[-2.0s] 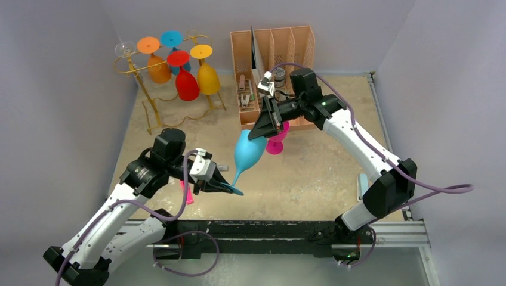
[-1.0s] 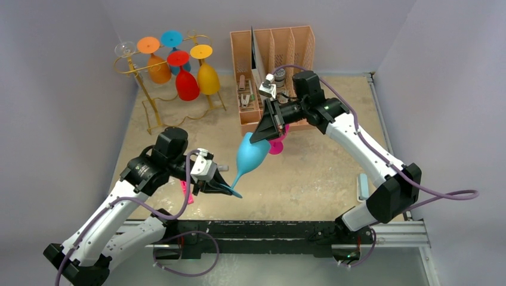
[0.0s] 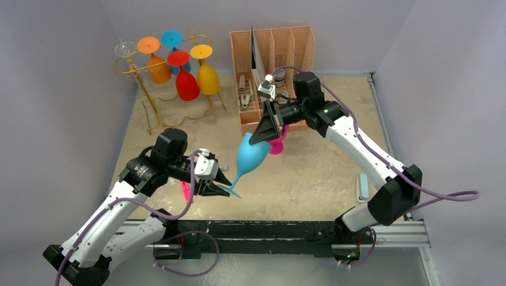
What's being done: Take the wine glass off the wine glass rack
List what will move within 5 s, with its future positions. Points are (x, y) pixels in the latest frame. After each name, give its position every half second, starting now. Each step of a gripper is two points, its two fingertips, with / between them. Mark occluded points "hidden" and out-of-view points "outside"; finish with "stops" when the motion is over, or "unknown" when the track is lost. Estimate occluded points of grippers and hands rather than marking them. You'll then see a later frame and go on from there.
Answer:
light blue wine glass: (249, 161) (257, 165) (277, 164) (299, 159) (305, 152) (302, 143) (300, 137) stops
robot's left gripper: (232, 186)/(230, 194) (233, 172)/(229, 197) (211, 139)/(226, 160) (188, 136)/(213, 149) (176, 141)/(203, 144) (157, 140)/(186, 139) stops
robot's right gripper: (250, 142)/(250, 142) (254, 147)/(254, 147) (269, 149)/(269, 149) (295, 149)/(295, 149) (301, 139)/(301, 139) (299, 128)/(299, 128) (294, 126)/(294, 126) stops

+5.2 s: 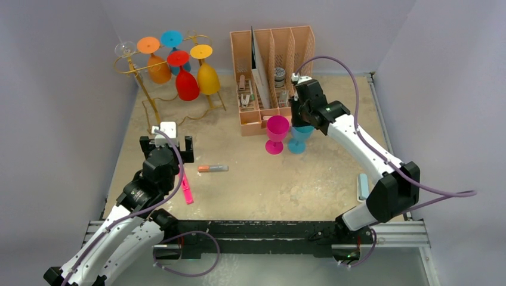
robot's left gripper: (158, 141)/(186, 142) (171, 139)/(199, 145) (182, 107)/(208, 111) (170, 84)/(193, 76) (170, 74)/(180, 63) (170, 72)/(175, 61) (169, 71)/(172, 59) (173, 67)/(175, 59) (171, 69)/(172, 60) (171, 66)/(172, 58) (172, 64)/(172, 58)
robot's right gripper: (293, 120)/(295, 120) (289, 117)/(306, 116) (293, 121)/(317, 121) (295, 127)/(318, 126) (297, 132)/(321, 130) (298, 135)/(321, 132) stops

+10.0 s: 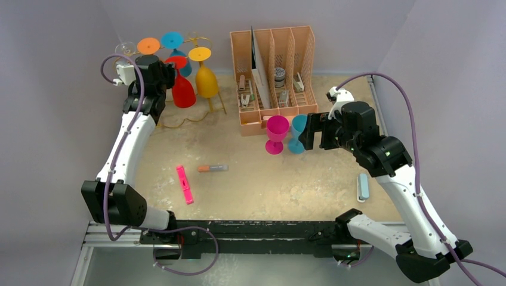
red wine glass: (181, 83) (183, 87) (180, 86) (181, 84) (181, 83) (181, 82) (182, 87) (181, 89) (180, 93) (187, 99) (212, 112)
robot's left gripper: (171, 65)/(171, 64) (173, 70)/(173, 69) (171, 69)/(171, 65) (171, 68)/(171, 67) (172, 67)/(172, 66) (168, 68)/(168, 67) (171, 73)/(170, 72) (169, 75)/(169, 74) (172, 77)/(172, 76) (183, 83)/(183, 83) (209, 104)/(210, 104)
robot's right gripper: (301, 136)/(325, 133) (301, 136)/(325, 133) (301, 136)/(325, 133) (301, 136)/(325, 133) (302, 137)/(326, 133) (302, 137)/(326, 134) (301, 137)/(326, 134) (300, 137)/(324, 134) (299, 137)/(323, 134) (296, 139)/(319, 135) (282, 141)/(301, 137)

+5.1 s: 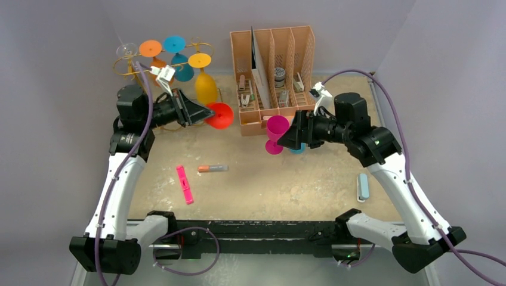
red wine glass: (219, 115) (241, 134) (252, 138) (255, 137) (256, 141) (257, 140) (258, 137) (251, 136) (235, 135) (232, 136) (236, 140)
robot's left gripper: (214, 111)/(214, 111) (237, 132)/(238, 132) (248, 136)/(248, 136) (250, 135)/(250, 136) (245, 138)/(249, 146) (252, 144)/(254, 147) (256, 148)/(256, 148) (252, 153)/(252, 154) (234, 164)/(234, 165) (228, 168)/(228, 170) (227, 168)/(227, 170)
robot's right gripper: (278, 141)/(294, 138) (266, 132)/(272, 131) (265, 134)/(268, 134) (260, 141)/(261, 141) (262, 141)/(262, 141) (262, 139)/(262, 139) (263, 140)/(263, 140) (262, 139)/(268, 136) (268, 134)/(280, 130) (258, 121)/(273, 119) (252, 123)/(265, 123)

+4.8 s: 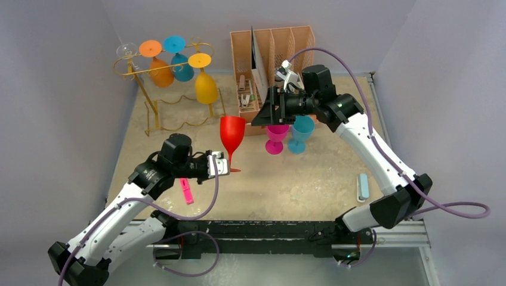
red wine glass: (232, 139) (244, 142) (247, 150) (248, 151) (250, 153) (251, 154) (253, 156) (254, 157) (264, 158) (287, 156) (310, 153)
robot's left gripper: (226, 169)/(226, 170) (234, 170)/(234, 171) (235, 175)/(235, 176) (237, 176)/(237, 177) (238, 177)/(238, 178) (238, 177)/(238, 179) (238, 179)/(237, 180) (237, 177)/(237, 181) (235, 167)/(235, 182) (230, 157)/(232, 176) (222, 146)/(230, 166)
robot's right gripper: (253, 123)/(265, 122) (253, 124)/(263, 124) (250, 131)/(257, 131) (250, 131)/(259, 129) (244, 130)/(254, 128) (245, 136)/(248, 136) (247, 140)/(248, 139) (247, 140)/(247, 140) (256, 144)/(256, 144) (283, 145)/(283, 145) (305, 143)/(305, 143)

